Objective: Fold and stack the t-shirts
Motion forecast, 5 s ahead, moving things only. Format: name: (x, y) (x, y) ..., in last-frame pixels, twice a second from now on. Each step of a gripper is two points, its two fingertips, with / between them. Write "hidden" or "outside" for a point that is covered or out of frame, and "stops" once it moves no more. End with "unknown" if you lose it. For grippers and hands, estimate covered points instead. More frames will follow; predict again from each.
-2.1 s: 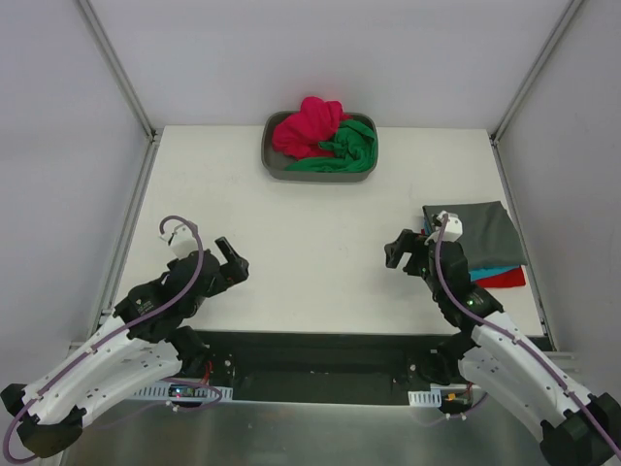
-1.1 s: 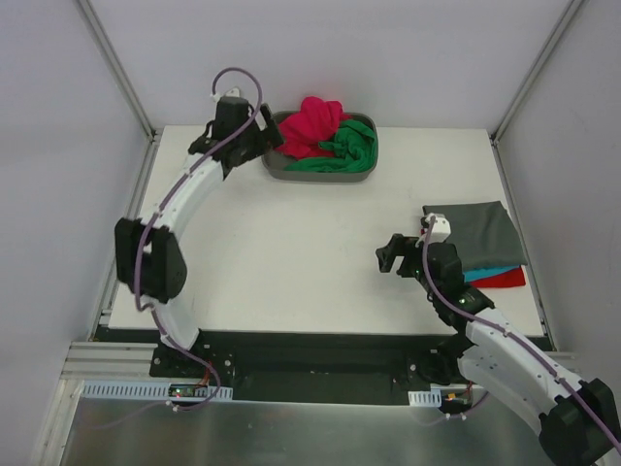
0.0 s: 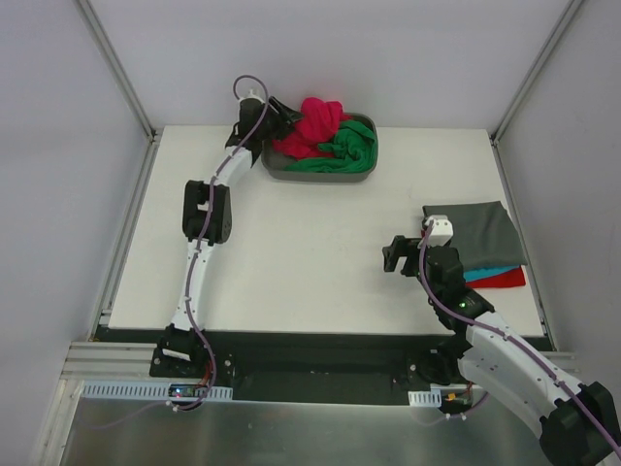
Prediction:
magenta t-shirt: (310, 129) (306, 123) (277, 64) (296, 154) (325, 272) (326, 276) (327, 270) (331, 254) (333, 245) stops
robot's left gripper: (296, 124)/(303, 114) (300, 114)/(301, 114) outside (280, 75)/(280, 76) (304, 200)/(331, 195) (232, 247)/(263, 236) (228, 260)/(257, 246) (232, 264)/(260, 250) (235, 261)/(263, 247) (240, 251)/(267, 235) (242, 250)/(267, 235)
robot's right gripper: (385, 248)/(415, 247) (386, 249)/(417, 248) (382, 250)/(412, 249) (381, 251)/(410, 249) (385, 266)/(415, 266) (327, 316)/(351, 292) (328, 310)/(357, 296) (347, 255)/(377, 250) (332, 296)/(359, 277) (329, 318)/(347, 303) (337, 310)/(338, 309)

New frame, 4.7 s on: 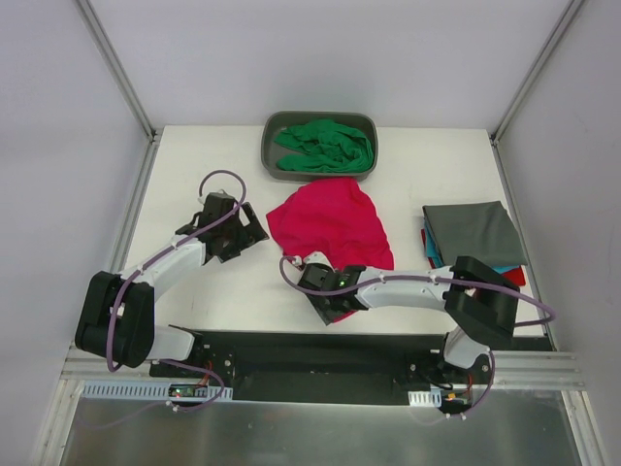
magenta t-shirt: (333, 245) (335, 241) (335, 240) (336, 237) (325, 229) (331, 232) (342, 238) (349, 242) (344, 238) (327, 229) (294, 228)
robot's left gripper: (241, 251)/(267, 235) (246, 248)/(269, 234) (259, 232)/(275, 223) (274, 219)/(275, 219) (264, 199)/(265, 199) (250, 225)/(256, 223) (260, 244)/(280, 235) (274, 253)/(292, 251) (280, 249)/(280, 249) (245, 181)/(246, 181) (120, 119)/(121, 119)
robot's right gripper: (329, 314)/(343, 304) (346, 309)/(346, 309) (368, 300)/(368, 300) (374, 297)/(374, 297) (384, 285)/(384, 285) (394, 275)/(394, 275) (431, 288)/(431, 288) (425, 285)/(425, 285) (422, 285)/(422, 285) (424, 247)/(424, 247) (468, 177)/(468, 177)

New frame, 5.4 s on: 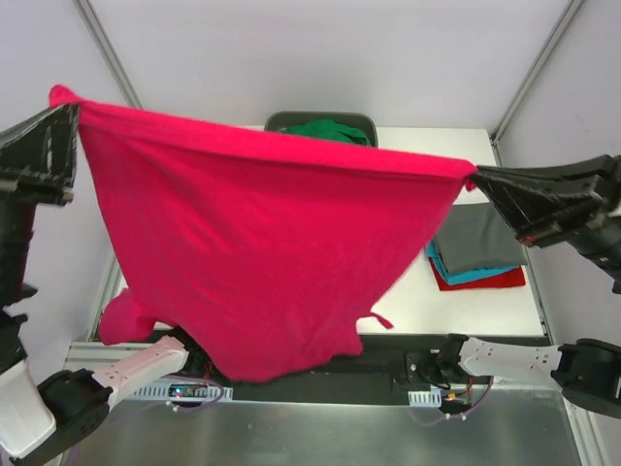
magenta t-shirt: (262, 231) (296, 238) (308, 264) (308, 264) (304, 265) (291, 268) (282, 270) (287, 269) (294, 268) stops
robot's left gripper: (75, 95)/(76, 95) (245, 82)/(246, 82) (266, 160)/(297, 159) (241, 259)/(272, 250) (229, 282)/(257, 265) (198, 258)/(223, 236) (197, 221)/(223, 202) (208, 261)/(235, 243) (201, 261)/(227, 241) stops
robot's right gripper: (470, 165)/(470, 165) (417, 138)/(417, 138) (407, 194)/(424, 195) (371, 217)/(399, 211) (343, 254)/(371, 248) (301, 324)/(328, 310) (292, 264)/(318, 253) (315, 253)/(342, 245) (383, 241)/(413, 242) (363, 239)/(394, 235) (366, 281)/(397, 278)

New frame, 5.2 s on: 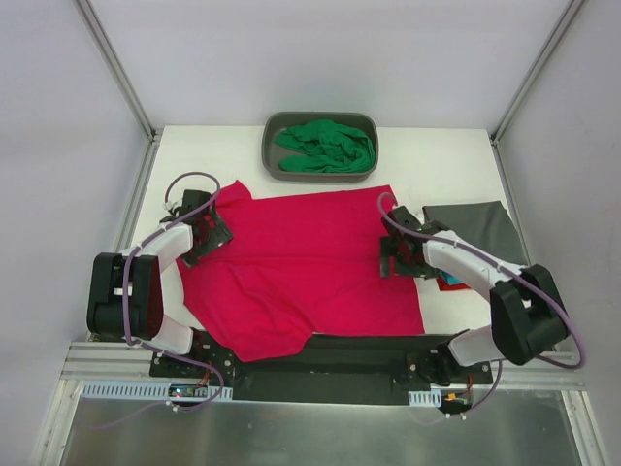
magenta t-shirt: (295, 268) (295, 268) (295, 268) (295, 267) (296, 265) (300, 250) (300, 247) (299, 245) stops
robot's left gripper: (199, 260)/(226, 241) (203, 257)/(230, 239) (208, 253)/(234, 235) (207, 256)/(234, 238) (211, 240)/(238, 224) (220, 200)/(246, 188) (213, 224)/(241, 208) (214, 277)/(241, 259) (199, 253)/(224, 232) (193, 250)/(218, 228) (189, 320)/(202, 293)
robot's right gripper: (390, 277)/(423, 276) (369, 268)/(401, 265) (373, 266)/(404, 263) (373, 257)/(405, 253) (364, 242)/(393, 241) (368, 231)/(397, 234) (359, 242)/(389, 238) (366, 274)/(397, 272) (366, 262)/(396, 264) (364, 254)/(395, 256) (373, 260)/(403, 262)

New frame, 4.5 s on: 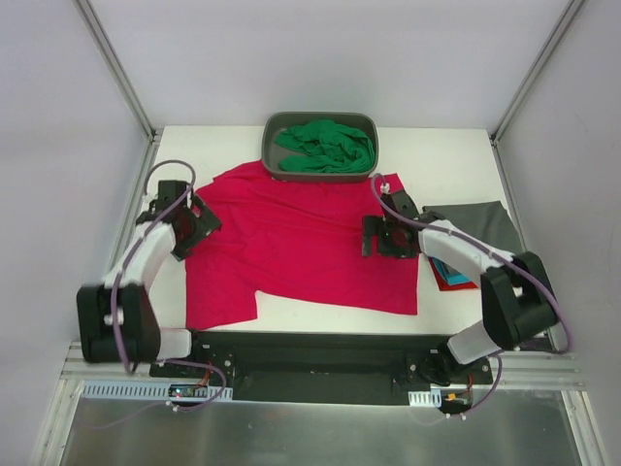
magenta t-shirt: (297, 242) (297, 242) (297, 242) (297, 242) (297, 242) (297, 242) (297, 242) (297, 242) (296, 244) (291, 253) (292, 259)
robot's left gripper: (193, 251)/(218, 228) (189, 320)/(202, 294) (196, 324)/(198, 317) (196, 320)/(197, 319) (196, 307)/(197, 306) (196, 301)/(196, 300) (195, 296)/(195, 296) (194, 296)/(195, 295) (186, 270)/(186, 270) (171, 295)/(171, 294) (175, 299)/(175, 299)
robot's right gripper: (364, 254)/(395, 255) (373, 260)/(403, 262) (374, 259)/(404, 262) (375, 259)/(405, 264) (382, 271)/(412, 278) (404, 308)/(422, 313) (407, 312)/(418, 315) (410, 309)/(411, 309) (402, 296)/(402, 296) (403, 328)/(403, 328) (407, 341)/(407, 341)

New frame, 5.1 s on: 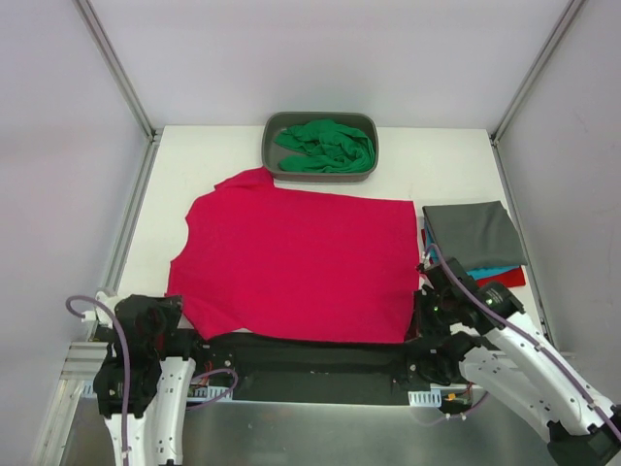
magenta t-shirt: (292, 260) (295, 249) (295, 245) (294, 244) (298, 241) (298, 241) (298, 241) (298, 241) (297, 253) (297, 260) (297, 260)
robot's left gripper: (178, 296)/(179, 295) (192, 258)/(193, 257) (195, 237)/(195, 236) (197, 224)/(198, 224) (218, 213)/(218, 213) (208, 207)/(227, 182) (202, 249)/(224, 225) (198, 264)/(218, 239) (192, 293)/(205, 262) (204, 286)/(223, 258) (223, 291)/(236, 278)
robot's right gripper: (408, 339)/(408, 339) (410, 308)/(410, 308) (410, 288)/(410, 288) (412, 281)/(412, 281) (417, 277)/(418, 277) (400, 265)/(429, 275) (374, 279)/(403, 282) (378, 271)/(408, 275) (378, 281)/(408, 284) (381, 288)/(410, 290) (381, 288)/(410, 289)

